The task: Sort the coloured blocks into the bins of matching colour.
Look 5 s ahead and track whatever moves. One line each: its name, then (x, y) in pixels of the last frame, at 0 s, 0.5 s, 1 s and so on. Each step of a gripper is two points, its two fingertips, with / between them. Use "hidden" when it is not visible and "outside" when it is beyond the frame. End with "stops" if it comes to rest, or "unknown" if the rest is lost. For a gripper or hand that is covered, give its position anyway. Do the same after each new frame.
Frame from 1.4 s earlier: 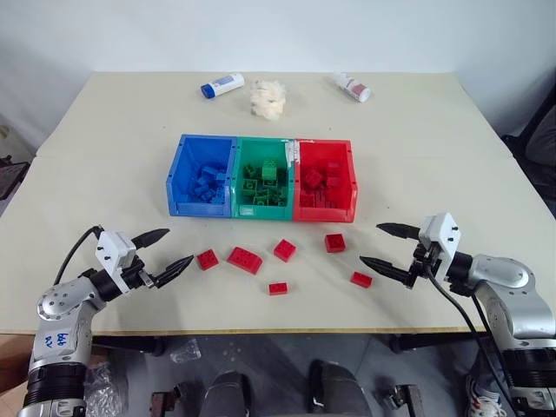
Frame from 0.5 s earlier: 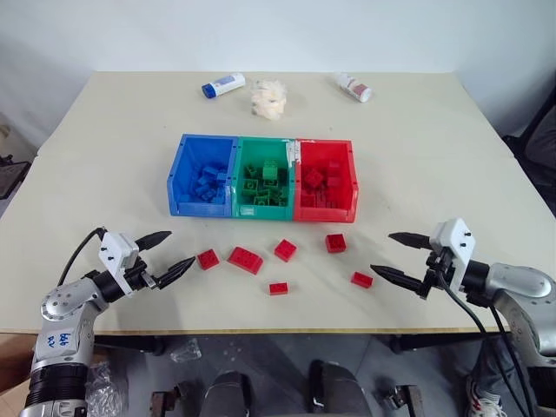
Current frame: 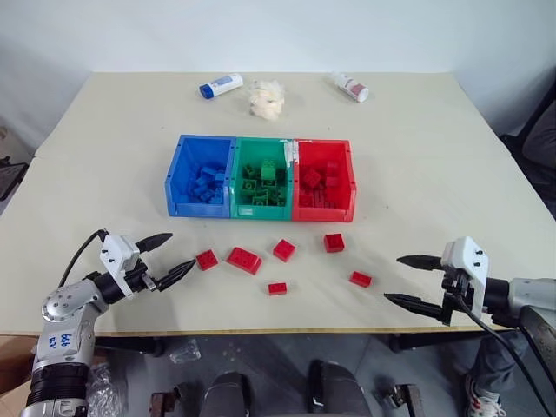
small narrow red block: (361, 280) (359, 272) (357, 264) (345, 226) (325, 203) (305, 185) stops
tall square red block: (334, 243) (334, 243) (334, 243) (334, 243) (334, 243) (334, 243) (334, 243) (334, 243) (331, 243) (330, 201) (332, 192)
left gripper: (173, 235)/(196, 259) (178, 241)/(197, 271) (184, 247)/(198, 284) (188, 249)/(197, 290) (190, 248)/(199, 289) (189, 248)/(198, 286) (186, 242)/(195, 278) (183, 256)/(191, 296) (178, 258)/(186, 298) (186, 246)/(194, 286) (189, 243)/(197, 282)
right gripper: (396, 260)/(383, 295) (375, 258)/(366, 283) (354, 257)/(350, 271) (344, 228)/(341, 243) (346, 222)/(338, 248) (370, 235)/(360, 270) (412, 251)/(397, 287) (345, 229)/(331, 257) (329, 232)/(319, 252) (332, 172)/(312, 197) (364, 218)/(351, 254)

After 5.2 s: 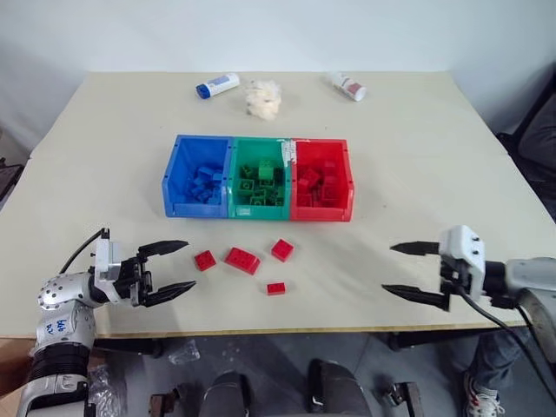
small narrow red block: (276, 288) (276, 288) (276, 288) (279, 274) (295, 204) (313, 187) (315, 194) stops
square red block: (282, 250) (282, 250) (282, 250) (282, 250) (282, 250) (282, 250) (282, 250) (282, 250) (282, 248) (280, 244) (321, 198)
left gripper: (189, 243)/(196, 281) (180, 248)/(187, 288) (171, 252)/(178, 295) (168, 255)/(175, 299) (189, 251)/(195, 294) (198, 241)/(204, 282) (203, 239)/(209, 280) (206, 239)/(211, 279) (208, 247)/(214, 289) (208, 255)/(214, 298) (210, 247)/(215, 289)
right gripper: (389, 248)/(381, 285) (348, 257)/(342, 290) (306, 266)/(303, 295) (276, 261)/(275, 284) (294, 195)/(288, 210) (320, 170)/(304, 197) (354, 216)/(342, 253) (366, 241)/(355, 277) (299, 232)/(288, 261) (281, 235)/(275, 252) (326, 165)/(307, 186)

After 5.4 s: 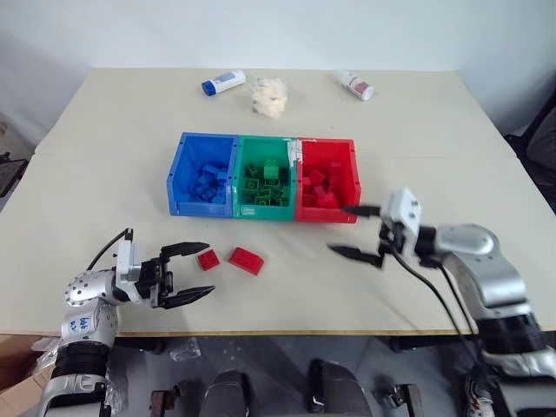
small square red block: (207, 260) (207, 260) (207, 260) (205, 258) (224, 224) (306, 176) (321, 173) stops
long red block: (244, 260) (244, 260) (244, 260) (244, 260) (248, 260) (251, 259) (251, 259) (251, 259) (251, 259) (252, 259) (264, 255)
left gripper: (210, 245)/(215, 287) (169, 256)/(184, 294) (173, 252)/(190, 286) (207, 246)/(217, 266) (222, 216)/(233, 229) (303, 166)/(313, 183) (293, 162)/(307, 194) (218, 213)/(231, 251) (219, 235)/(231, 272) (250, 240)/(257, 275) (256, 247)/(259, 265)
right gripper: (340, 208)/(328, 246) (355, 234)/(353, 274) (349, 230)/(348, 270) (347, 234)/(343, 273) (354, 231)/(346, 270) (367, 224)/(353, 261) (365, 216)/(350, 254) (358, 218)/(349, 257) (356, 222)/(348, 259) (355, 223)/(347, 261) (360, 225)/(351, 262)

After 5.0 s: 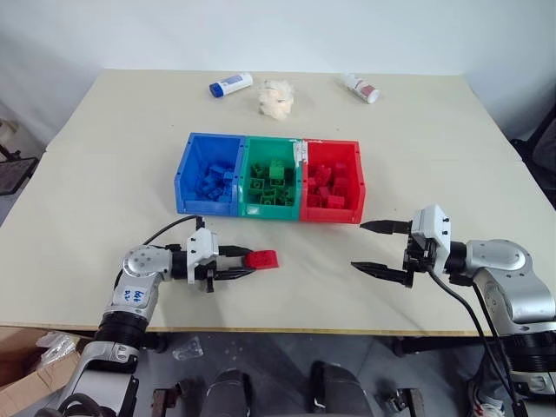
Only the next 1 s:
long red block: (261, 260) (305, 190) (320, 193)
left gripper: (254, 251)/(256, 269) (295, 184)/(301, 203) (323, 146)/(340, 180)
right gripper: (360, 226)/(351, 263) (370, 215)/(356, 252) (376, 215)/(359, 250)

